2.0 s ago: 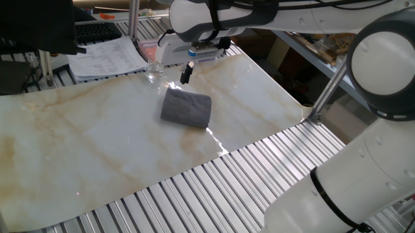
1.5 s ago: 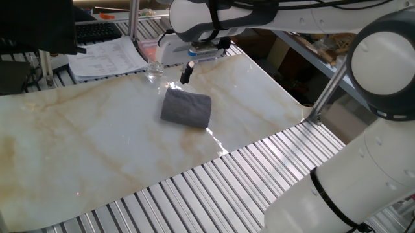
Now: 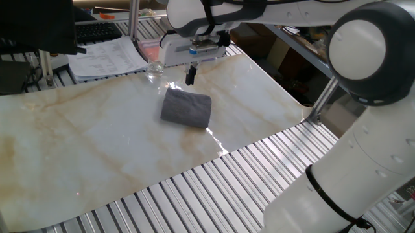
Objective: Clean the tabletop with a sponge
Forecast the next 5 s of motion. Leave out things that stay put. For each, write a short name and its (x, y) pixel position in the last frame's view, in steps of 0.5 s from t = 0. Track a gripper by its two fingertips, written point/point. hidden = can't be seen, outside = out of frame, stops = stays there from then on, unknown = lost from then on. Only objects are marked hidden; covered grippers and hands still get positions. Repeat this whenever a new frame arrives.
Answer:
gripper: (190, 85)/(190, 85) (191, 88)/(191, 88) (189, 93)/(189, 93) (192, 94)/(192, 94) (192, 94)/(192, 94) (192, 94)/(192, 94) (193, 93)/(193, 93) (190, 92)/(190, 92) (188, 95)/(188, 95) stops

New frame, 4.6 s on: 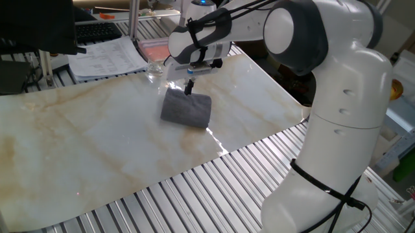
gripper: (187, 95)/(187, 95) (187, 96)/(187, 96) (187, 99)/(187, 99) (187, 102)/(187, 102) (188, 103)/(188, 103) (188, 103)/(188, 103) (188, 103)/(188, 103) (188, 103)/(188, 103) (188, 103)/(188, 103) (197, 101)/(179, 105) (197, 102)/(179, 106)

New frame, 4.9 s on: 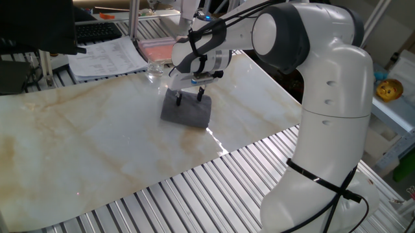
gripper: (197, 101)/(179, 105) (197, 102)/(179, 106) (196, 107)/(178, 111) (196, 108)/(178, 112) (196, 107)/(177, 111) (195, 107)/(177, 111) (195, 107)/(177, 111) (195, 107)/(177, 111) (195, 107)/(177, 111) (195, 107)/(177, 111) (188, 107)/(183, 108)

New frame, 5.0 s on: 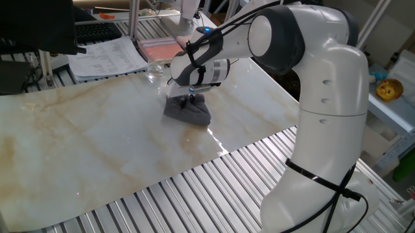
gray folded cloth: (187, 109) (187, 111) (181, 110) (173, 112) (168, 114) (165, 116) (166, 115) (155, 118) (142, 123) (133, 127) (128, 132)
gripper: (188, 107)/(183, 108) (189, 107)/(184, 108) (186, 107)/(182, 108) (180, 107)/(175, 108) (170, 112)/(165, 113) (169, 112)/(164, 113) (168, 112)/(164, 113) (164, 112)/(159, 113) (149, 116)/(144, 117) (137, 121)/(131, 123) (128, 126)/(122, 127)

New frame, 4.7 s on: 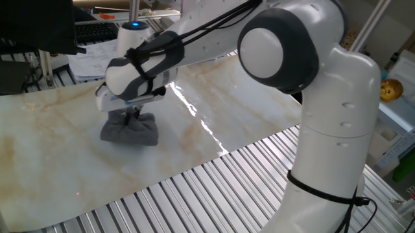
gray folded cloth: (130, 129) (127, 134) (124, 139) (124, 140) (125, 139) (122, 139) (116, 139) (110, 140) stops
gripper: (136, 122)/(131, 124) (125, 128)/(119, 130) (127, 136)/(122, 137) (130, 136)/(124, 138) (130, 136)/(125, 137) (127, 133)/(121, 135) (120, 134)/(115, 135) (115, 135)/(109, 136) stops

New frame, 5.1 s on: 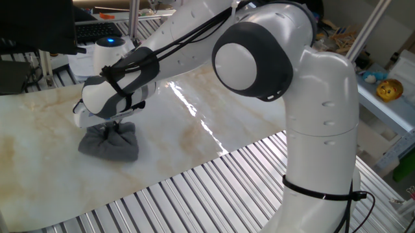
gray folded cloth: (110, 141) (99, 139) (92, 137) (95, 132) (105, 130) (112, 136) (112, 140) (107, 141) (103, 142) (110, 139) (113, 136)
gripper: (114, 136)/(109, 138) (105, 134)/(99, 136) (96, 132)/(90, 134) (98, 126)/(92, 128) (108, 125)/(103, 127) (116, 133)/(111, 135) (116, 136)/(111, 138) (103, 135)/(97, 137) (102, 135)/(96, 138) (112, 134)/(106, 137) (119, 129)/(114, 131)

